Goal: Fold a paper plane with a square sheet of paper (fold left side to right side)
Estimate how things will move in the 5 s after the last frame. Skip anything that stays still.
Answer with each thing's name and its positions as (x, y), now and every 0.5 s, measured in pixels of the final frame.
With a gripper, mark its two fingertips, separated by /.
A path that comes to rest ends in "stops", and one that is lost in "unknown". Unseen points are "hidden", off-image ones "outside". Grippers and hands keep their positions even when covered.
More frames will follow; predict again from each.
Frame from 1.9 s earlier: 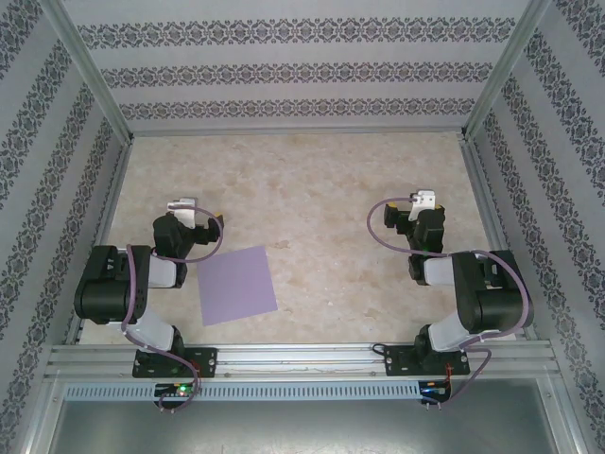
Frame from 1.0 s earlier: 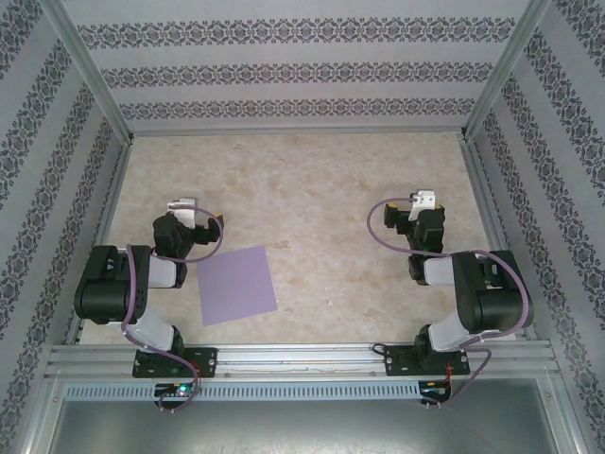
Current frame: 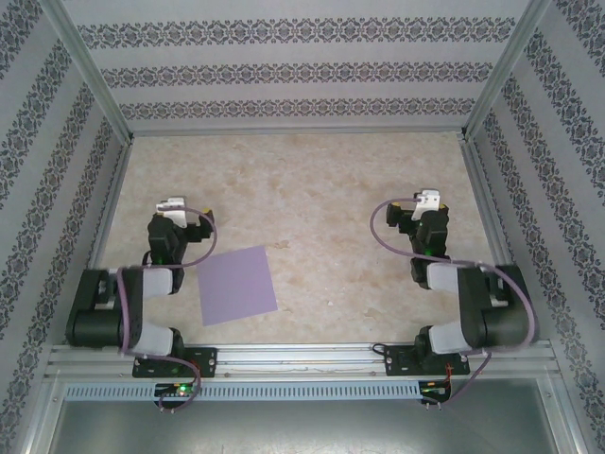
purple square paper sheet: (236, 285) (236, 285) (236, 285) (247, 277) (276, 254) (299, 236) stops
robot's left gripper: (173, 210)/(205, 210) (167, 205)/(197, 195) (225, 256)/(238, 249) (241, 275)/(250, 270) (279, 243)/(286, 241) (299, 231)/(307, 229) (288, 225)/(296, 224) (277, 250)/(284, 248) (278, 249)/(284, 248) stops
robot's right gripper: (397, 201)/(430, 204) (393, 204)/(422, 212) (356, 231)/(380, 238) (356, 231)/(381, 237) (361, 234)/(388, 241) (361, 238)/(389, 244) (329, 218)/(358, 218) (307, 220)/(335, 215) (304, 224)/(330, 219) (300, 227)/(319, 223) (298, 230)/(311, 228)

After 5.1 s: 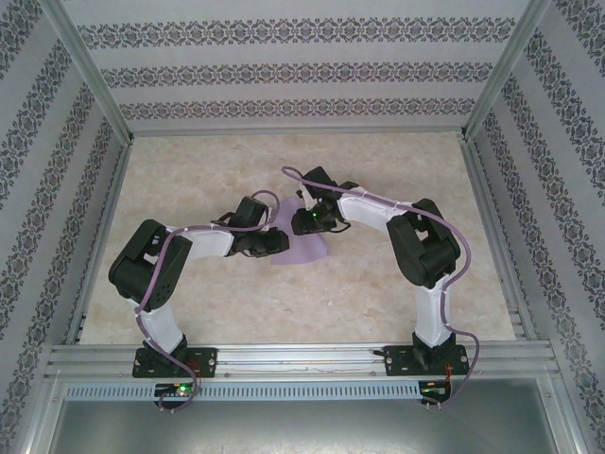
purple square paper sheet: (299, 232) (308, 225) (321, 208) (317, 208) (310, 214) (303, 228) (295, 247) (294, 249) (295, 248) (298, 247) (301, 247)
robot's left gripper: (282, 247)/(288, 246) (266, 233)/(278, 230) (266, 213)/(279, 214) (282, 208)/(287, 210) (286, 208)/(286, 208) (285, 224)/(285, 224) (274, 247)/(274, 247) (273, 248)/(273, 248) (273, 241)/(278, 239) (285, 239)/(295, 235) (297, 240)/(302, 238)
robot's right gripper: (297, 230)/(309, 229) (307, 233)/(313, 233) (323, 206)/(325, 206) (306, 218)/(307, 217) (308, 212)/(311, 212) (329, 213)/(342, 215) (331, 237)/(332, 237) (324, 244)/(324, 244) stops

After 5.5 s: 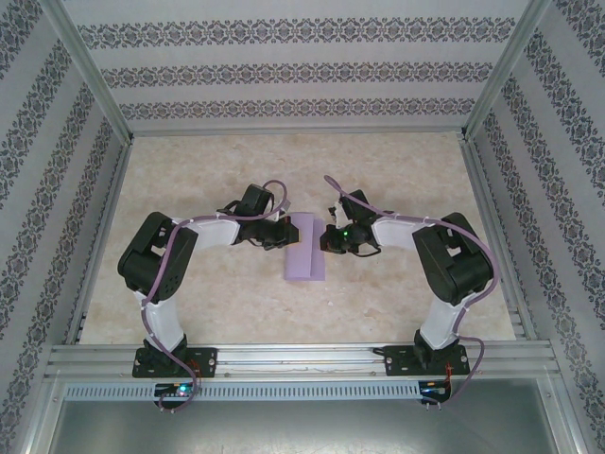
robot's left gripper: (300, 240)/(300, 240) (300, 238)/(300, 238) (300, 239)/(300, 239) (300, 238)/(302, 238) (288, 235)/(299, 233) (289, 246)/(300, 243) stops
robot's right gripper: (321, 248)/(321, 248) (316, 237)/(324, 241) (305, 241)/(310, 244) (308, 242)/(308, 242) (317, 246)/(317, 246) (318, 246)/(318, 246) (319, 246)/(322, 247) (333, 237)/(342, 239) (337, 242)/(346, 244) (335, 245)/(344, 247) (325, 246)/(332, 248)

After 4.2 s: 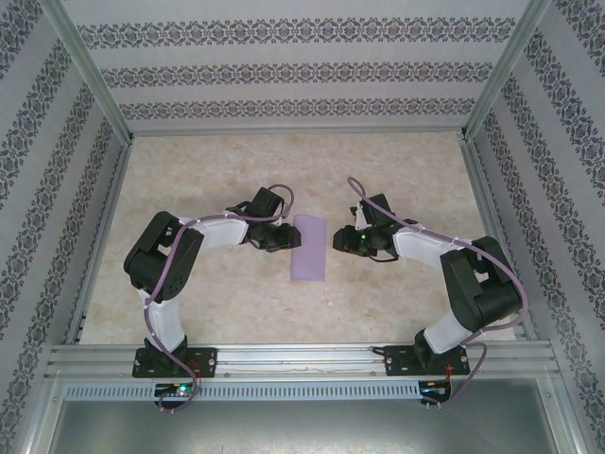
robot's right gripper: (335, 244)/(344, 247) (334, 245)/(343, 247) (317, 248)/(324, 249) (316, 248)/(322, 250) (316, 249)/(322, 250) (315, 248)/(321, 249) (312, 248)/(318, 250) (325, 239)/(335, 242) (329, 243)/(339, 246) (325, 248)/(334, 250) (324, 248)/(334, 251)

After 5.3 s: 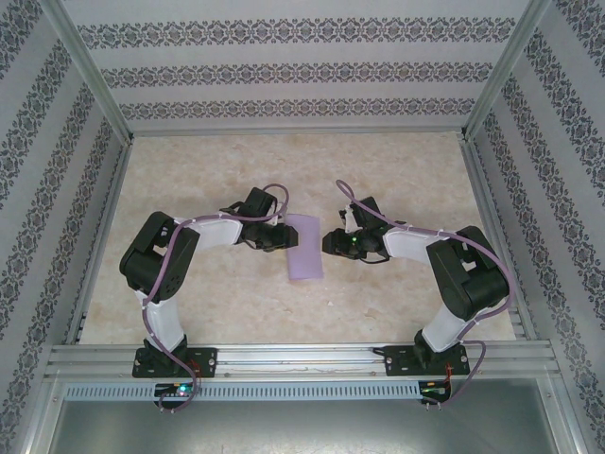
robot's left gripper: (286, 245)/(295, 243) (282, 245)/(292, 243) (281, 245)/(291, 243) (281, 245)/(291, 244) (281, 245)/(291, 244) (281, 246)/(291, 246) (281, 247)/(291, 246) (281, 247)/(291, 247) (280, 247)/(291, 247) (280, 247)/(291, 247) (273, 242)/(287, 242)
robot's right gripper: (324, 248)/(334, 250) (323, 245)/(332, 248) (322, 245)/(332, 248) (322, 246)/(332, 248) (322, 247)/(332, 249) (322, 247)/(332, 249) (322, 247)/(332, 249) (322, 247)/(332, 249) (313, 248)/(315, 249) (308, 254)/(308, 254) (308, 254)/(308, 254)

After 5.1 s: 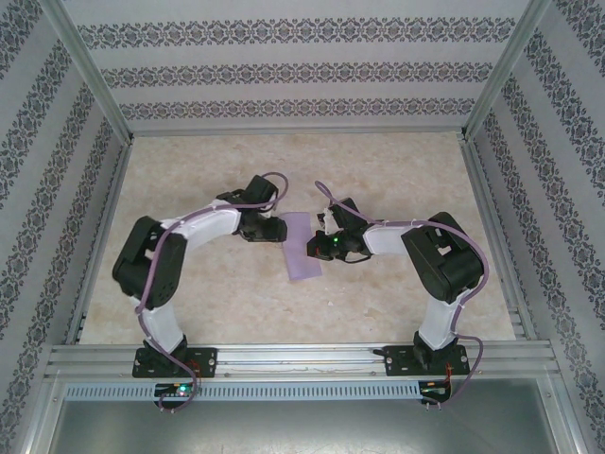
robot's left gripper: (266, 237)/(281, 237) (282, 242)/(286, 242) (290, 253)/(292, 252) (284, 254)/(286, 254) (275, 246)/(277, 245) (295, 256)/(296, 255) (291, 262)/(293, 262) (282, 271)/(283, 271) (296, 256)/(297, 256) stops
robot's right gripper: (308, 255)/(308, 255) (307, 255)/(307, 255) (308, 255)/(308, 255) (308, 255)/(308, 255) (308, 254)/(308, 254) (308, 254)/(308, 254) (308, 254)/(308, 254) (308, 254)/(308, 254) (308, 255)/(308, 255) (307, 254)/(307, 254) (301, 237)/(301, 237)

